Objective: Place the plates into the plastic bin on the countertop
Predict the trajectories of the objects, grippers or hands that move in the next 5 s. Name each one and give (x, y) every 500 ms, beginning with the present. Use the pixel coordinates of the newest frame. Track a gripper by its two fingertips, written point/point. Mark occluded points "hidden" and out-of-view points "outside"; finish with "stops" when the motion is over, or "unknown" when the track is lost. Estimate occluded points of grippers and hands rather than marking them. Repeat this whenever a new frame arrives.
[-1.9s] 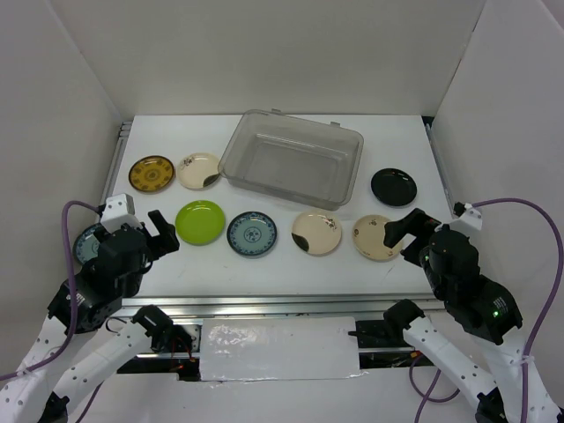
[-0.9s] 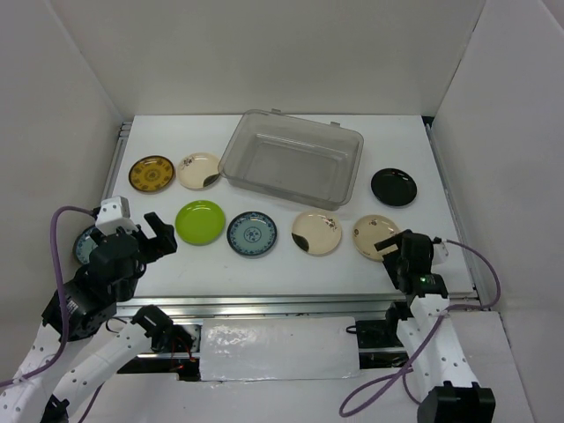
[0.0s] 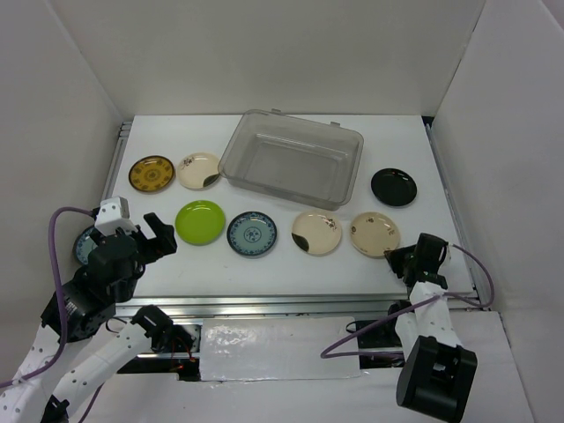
beige floral plate: (375, 234) (379, 215) (334, 163) (295, 164) (297, 170) stops
cream plate with dark patch: (316, 233) (316, 233) (316, 233) (316, 233) (316, 233) (316, 233) (315, 234) (304, 249) (300, 147) (303, 160) (300, 170)
robot's right gripper: (387, 253)/(387, 253) (404, 238)/(404, 238) (346, 159)/(346, 159) (313, 166)/(318, 170) (334, 158)/(359, 171) (335, 238)/(352, 251) (333, 242)/(335, 244) (326, 257)/(326, 257) (322, 155)/(322, 155) (320, 162)/(325, 167) (304, 160)/(329, 169)

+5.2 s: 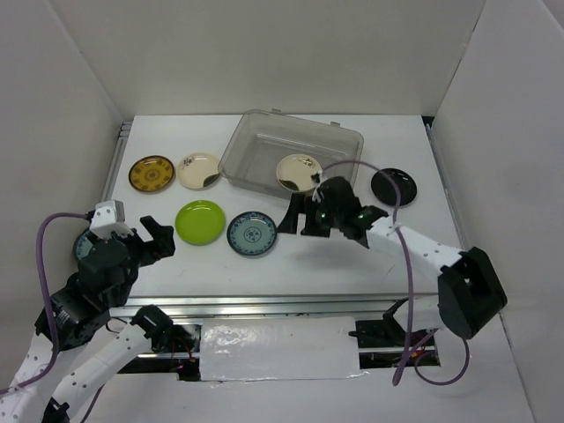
blue patterned plate: (252, 234) (250, 236) (246, 240) (275, 181) (300, 147) (300, 167) stops
green plate: (200, 222) (197, 221) (192, 220) (192, 220) (192, 220) (192, 220) (192, 220) (195, 218) (217, 217) (236, 221) (244, 225)
robot's left gripper: (138, 234)/(171, 226) (140, 233)/(173, 226) (139, 233)/(172, 226) (139, 233)/(173, 224) (151, 234)/(183, 222) (163, 249)/(186, 228) (172, 249)/(187, 229) (180, 235)/(181, 233) (188, 233)/(188, 233) (215, 226)/(215, 226) (218, 230)/(218, 230)
robot's right gripper: (278, 229)/(301, 231) (260, 232)/(275, 238) (267, 243)/(267, 243) (305, 168)/(305, 168) (321, 158)/(321, 159) (304, 142)/(330, 152) (288, 218)/(308, 215) (296, 231)/(313, 225) (279, 221)/(301, 220) (261, 226)/(283, 228) (269, 209)/(290, 214)

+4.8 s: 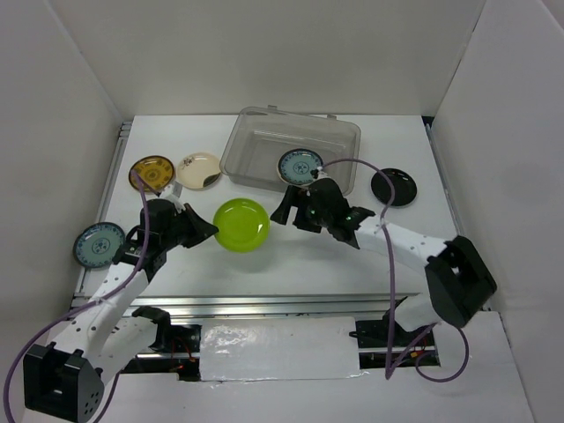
green plate: (241, 225) (247, 226) (275, 184) (300, 116) (300, 153) (300, 165) stops
robot's left gripper: (216, 228)/(216, 228) (222, 228)/(222, 228) (199, 221)/(221, 206) (161, 242)/(183, 221) (139, 251)/(159, 226) (129, 261)/(138, 231) (133, 276)/(129, 248) (123, 269)/(114, 243) (118, 267)/(108, 241) (113, 266)/(105, 243) (112, 263)/(110, 258)
robot's right gripper: (272, 217)/(294, 223) (261, 220)/(279, 222) (283, 205)/(283, 205) (316, 129)/(316, 129) (306, 148)/(329, 159) (303, 168)/(325, 176) (293, 232)/(303, 224) (298, 239)/(307, 230) (301, 246)/(309, 234) (303, 251)/(309, 237) (305, 250)/(311, 235)

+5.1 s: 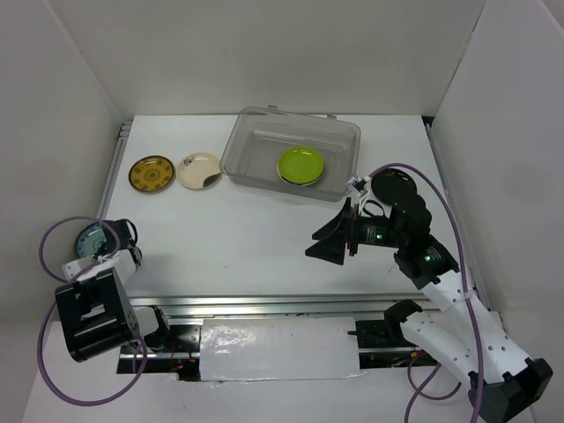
blue patterned plate: (100, 242) (109, 232) (134, 203) (240, 201) (291, 158) (300, 153) (298, 164) stops
black plate: (394, 187) (394, 187) (394, 187) (394, 187) (394, 187) (394, 187) (394, 187) (394, 187) (392, 183) (399, 163) (382, 145)
robot's left gripper: (111, 262)/(110, 259) (110, 249)/(109, 248) (124, 221)/(124, 220) (229, 192)/(230, 192) (266, 160)/(267, 160) (278, 157)/(279, 157) (270, 142)/(296, 132) (209, 203)/(236, 197) (171, 204)/(200, 197) (158, 207)/(187, 197) (149, 219)/(172, 200)
robot's right gripper: (306, 250)/(312, 235) (311, 249)/(318, 235) (306, 235)/(313, 226) (288, 191)/(306, 193) (345, 184)/(365, 192) (349, 203)/(371, 212) (368, 190)/(387, 209) (404, 183)/(408, 209) (401, 188)/(401, 203) (400, 194)/(400, 194) (373, 135)/(373, 135)

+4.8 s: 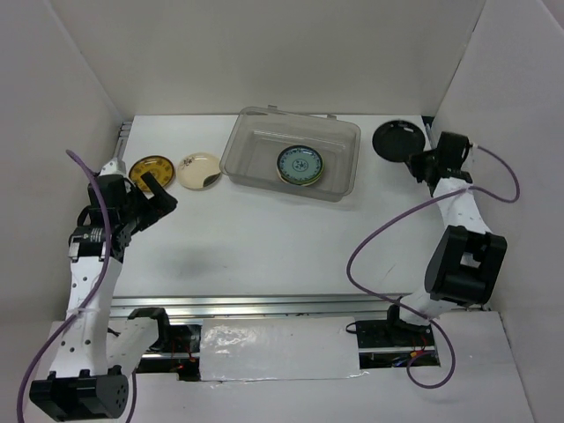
black plate: (398, 141) (364, 149) (330, 156) (300, 163) stops
yellow patterned plate: (152, 174) (152, 174) (152, 174) (152, 174) (152, 172) (144, 176) (220, 115) (271, 121) (299, 161) stops
robot's left gripper: (149, 216)/(175, 200) (147, 210)/(168, 190) (143, 205)/(162, 184) (147, 215)/(151, 190) (143, 195)/(144, 178) (143, 194)/(143, 194) (176, 105)/(176, 105) (276, 149)/(276, 149) (254, 147)/(278, 138) (148, 169)/(160, 145) (176, 188)/(184, 170)
robot's right gripper: (406, 160)/(406, 160) (322, 146)/(322, 146) (310, 150)/(331, 164) (298, 200)/(312, 204) (298, 243)/(305, 237) (310, 238)/(321, 235) (321, 226)/(336, 227) (337, 223)/(354, 227) (339, 222)/(355, 226) (332, 228)/(343, 229) (331, 230)/(341, 229)

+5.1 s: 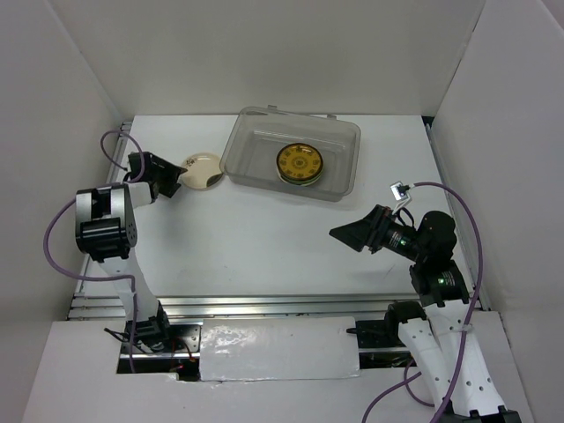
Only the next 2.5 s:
cream plate with dark patch: (202, 171) (184, 177) (253, 161) (299, 151) (298, 159) (298, 160)
robot's left gripper: (179, 185)/(184, 170) (167, 188)/(167, 188) (232, 92)/(232, 92) (277, 150)/(277, 150) (253, 148)/(278, 141) (127, 190)/(162, 177)
robot's right gripper: (331, 230)/(341, 229) (331, 230)/(341, 230) (333, 225)/(344, 225) (337, 220)/(349, 220) (343, 214)/(361, 215) (384, 201)/(417, 206)

